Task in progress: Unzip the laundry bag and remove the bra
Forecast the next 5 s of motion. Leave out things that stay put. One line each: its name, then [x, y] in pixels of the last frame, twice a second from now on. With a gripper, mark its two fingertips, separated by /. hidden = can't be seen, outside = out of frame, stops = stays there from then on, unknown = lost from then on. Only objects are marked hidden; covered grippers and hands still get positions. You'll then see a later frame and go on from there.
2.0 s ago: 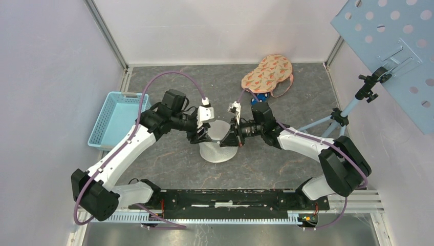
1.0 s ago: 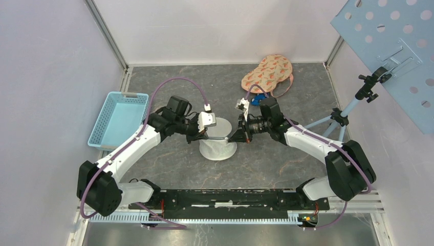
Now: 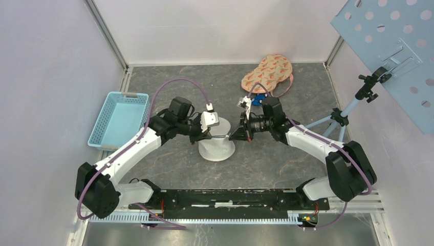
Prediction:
white mesh laundry bag: [217, 139] [215, 141] [213, 141] [212, 139] [212, 141] [208, 146] [211, 141] [213, 139] [213, 142] [211, 139] [212, 134]
robot's left gripper: [211, 136]/[211, 136] [209, 130]/[211, 139] [214, 135]/[215, 139] [206, 133]/[206, 133] [209, 129]/[212, 141] [213, 134]/[215, 146] [205, 138]/[205, 138] [202, 122]/[205, 135] [212, 136]/[215, 150] [210, 135]/[210, 135] [208, 114]/[208, 114]
robot's right gripper: [229, 138]/[229, 138] [230, 137]/[230, 137] [225, 138]/[225, 138] [232, 135]/[232, 135] [224, 140]/[224, 140] [223, 139]/[223, 139] [229, 136]/[229, 136] [226, 138]/[226, 138] [224, 139]/[224, 139] [227, 135]/[227, 135] [227, 117]/[227, 117]

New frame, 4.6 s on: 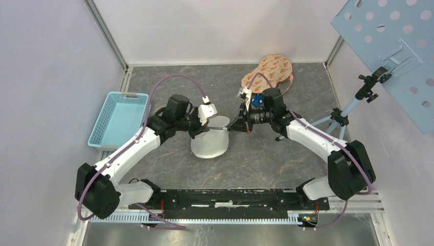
robot's left gripper: [208, 128]/[208, 128] [208, 119]/[208, 119] [204, 125]/[207, 141] [210, 135]/[211, 141] [201, 135]/[201, 135] [209, 132]/[211, 144] [210, 142]/[210, 142] [207, 140]/[207, 140] [208, 141]/[208, 141] [208, 142]/[209, 148] [191, 124]/[198, 130]
robot's right gripper: [228, 128]/[228, 128] [226, 124]/[226, 124] [221, 142]/[221, 142] [220, 143]/[220, 143] [229, 137]/[229, 137] [223, 143]/[223, 143] [225, 141]/[225, 141] [232, 135]/[232, 135] [231, 131]/[231, 131] [229, 129]/[229, 128] [227, 126]/[233, 115]

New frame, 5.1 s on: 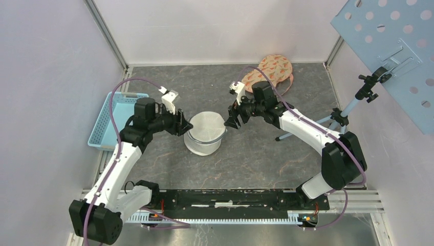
robot's left gripper: [185, 121]/[193, 125] [185, 129]/[187, 129] [191, 135]/[191, 135] [191, 137]/[191, 137] [193, 133]/[196, 132] [197, 133]/[201, 132] [195, 135]/[196, 134] [192, 134]/[195, 134] [191, 123]/[197, 125] [212, 128]/[218, 135] [214, 128]/[221, 134]
robot's right gripper: [225, 124]/[231, 113] [212, 129]/[218, 116] [206, 135]/[211, 123] [198, 140]/[204, 127] [198, 143]/[204, 130] [198, 138]/[202, 129] [204, 127]/[205, 125] [212, 110]/[212, 110] [210, 100]/[210, 100] [211, 98]/[211, 98] [214, 98]/[214, 98]

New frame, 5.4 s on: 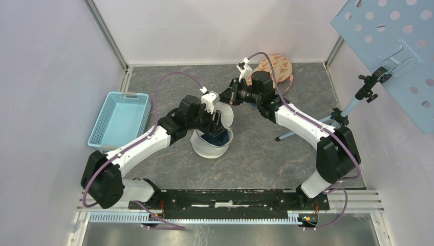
white mesh laundry bag: [212, 131] [213, 130] [214, 129] [214, 129] [216, 133] [221, 139] [224, 145] [224, 144] [226, 140] [229, 136] [231, 132]
dark blue bra: [214, 138] [214, 139] [215, 140] [215, 141] [214, 140] [213, 141] [211, 142] [209, 137] [209, 126] [208, 114] [202, 98]
robot's left gripper: [215, 123]/[224, 129] [215, 126]/[225, 131] [215, 132]/[225, 138] [215, 136]/[223, 140] [213, 138]/[213, 138] [211, 141]/[211, 141] [209, 140]/[209, 140] [210, 140]/[210, 140] [216, 124]/[216, 124] [214, 103]/[214, 103] [199, 75]/[199, 75]
robot's right gripper: [217, 98]/[217, 98] [220, 95]/[220, 95] [221, 96]/[221, 96] [222, 96]/[222, 96] [233, 99]/[237, 99] [235, 114]/[250, 108] [228, 123]/[237, 111] [212, 129]/[218, 119] [215, 124]/[216, 123] [219, 118]/[219, 118] [223, 109]/[223, 109]

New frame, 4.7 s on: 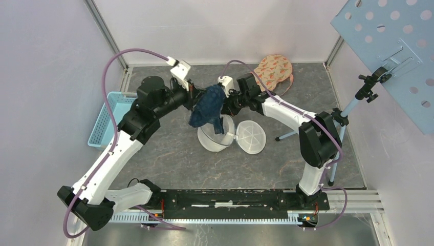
dark blue bra: [207, 109] [198, 93] [190, 86] [184, 80] [184, 80] [186, 80] [190, 77] [202, 81] [212, 92] [217, 87] [214, 86]
robot's left gripper: [206, 90]/[206, 90] [191, 62]/[191, 62] [181, 50]/[181, 50] [179, 48]/[179, 48] [180, 48]/[180, 48] [182, 53]/[182, 53] [175, 63]/[175, 63] [182, 84]/[182, 84] [181, 95]/[189, 96] [184, 106]/[194, 109] [192, 103]/[201, 111]
robot's right gripper: [222, 112]/[222, 112] [224, 107]/[224, 107] [223, 104]/[225, 101] [215, 101]/[223, 87] [196, 97]/[204, 78] [195, 88]/[203, 78] [207, 69]/[207, 69] [209, 57]/[209, 57] [210, 62]/[210, 62] [214, 57]/[214, 57] [210, 57]/[210, 57]

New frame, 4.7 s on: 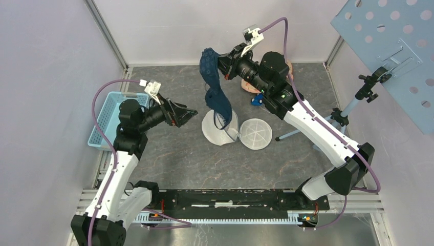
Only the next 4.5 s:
dark blue bra: [215, 87] [213, 85] [223, 79] [229, 76] [227, 75] [223, 83] [221, 99] stops
robot's left gripper: [186, 106]/[196, 110] [193, 102]/[204, 110] [208, 105]/[225, 116] [223, 91]/[242, 100] [228, 98]/[229, 99] [217, 108]/[217, 108] [218, 133]/[218, 133] [217, 119]/[216, 120] [212, 113]/[213, 118] [203, 107]/[209, 119]
robot's right gripper: [212, 57]/[212, 57] [214, 52]/[214, 52] [229, 49]/[229, 49] [234, 49]/[234, 49] [231, 48]/[231, 48] [232, 49]/[232, 49] [217, 62]/[217, 62] [220, 78]/[220, 78] stops

